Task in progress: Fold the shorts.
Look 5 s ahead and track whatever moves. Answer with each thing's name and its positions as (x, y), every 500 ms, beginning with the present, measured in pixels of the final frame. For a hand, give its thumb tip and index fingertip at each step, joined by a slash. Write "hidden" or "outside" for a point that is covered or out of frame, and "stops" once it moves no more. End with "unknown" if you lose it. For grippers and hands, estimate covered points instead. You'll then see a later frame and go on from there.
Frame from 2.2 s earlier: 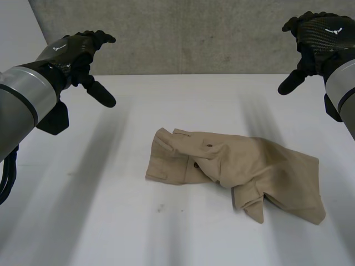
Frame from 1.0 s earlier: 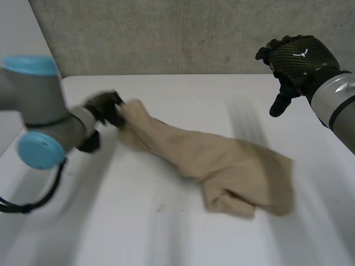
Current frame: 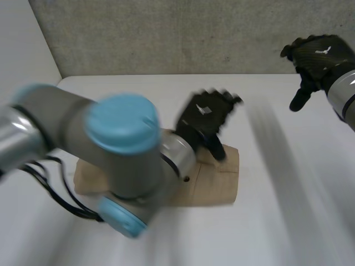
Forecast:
tan shorts: (156, 166) (156, 166) (158, 165) (162, 162) (161, 165) (161, 165) (163, 165) (186, 33) (183, 112) (183, 141) (183, 141)
left robot hand: (222, 158)/(241, 101) (128, 132)/(137, 85) (123, 138)/(134, 106) (124, 134)/(130, 109) (116, 138)/(129, 111) (116, 139)/(135, 109) (124, 123)/(133, 109) outside (125, 125)/(131, 106) (121, 177)/(130, 151) (127, 187)/(135, 165)
right robot hand: (293, 109)/(282, 55) (227, 154)/(216, 117) (218, 158)/(206, 137) (227, 164)/(203, 140) (229, 168)/(204, 144) (230, 171)/(204, 146) (230, 169)/(205, 145) outside (229, 129)/(216, 104) (250, 171)/(234, 145) (250, 174)/(236, 146)

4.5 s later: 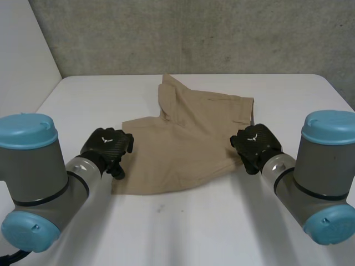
tan shorts: (183, 141) (183, 141) (183, 141) (184, 140) (187, 145) (185, 172) (184, 180) (183, 178) (182, 176) (183, 172) (186, 166)
left robot hand: (121, 177)/(130, 151) (127, 187)/(135, 165) (129, 192)/(136, 172) (126, 190)/(134, 170) (111, 195)/(120, 179) (117, 168)/(131, 136) (122, 146)/(136, 112) (122, 145)/(131, 121) (123, 144)/(127, 130) (117, 179)/(125, 155) (114, 236)/(124, 209)
right robot hand: (250, 171)/(234, 145) (250, 174)/(236, 146) (251, 175)/(238, 147) (252, 174)/(238, 146) (257, 181)/(240, 154) (270, 205)/(246, 178) (274, 213)/(246, 185) (270, 211)/(243, 183) (267, 209)/(241, 181) (263, 197)/(241, 171) (256, 178)/(242, 155)

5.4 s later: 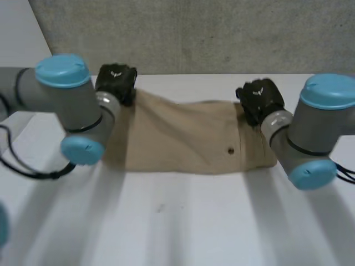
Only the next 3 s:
tan shorts: (186, 136) (193, 135) (193, 135) (210, 138) (186, 144) (180, 146) (181, 145)
left robot hand: (130, 103)/(134, 91) (144, 107)/(150, 65) (133, 150)/(138, 104) (129, 149)/(134, 100) (126, 132)/(130, 81) (136, 128)/(141, 78) (149, 129)/(157, 79)
right robot hand: (251, 122)/(239, 95) (247, 105)/(239, 64) (257, 168)/(250, 138) (282, 125)/(272, 101) (203, 147)/(174, 116) (195, 138)/(170, 101) (212, 118)/(197, 75)

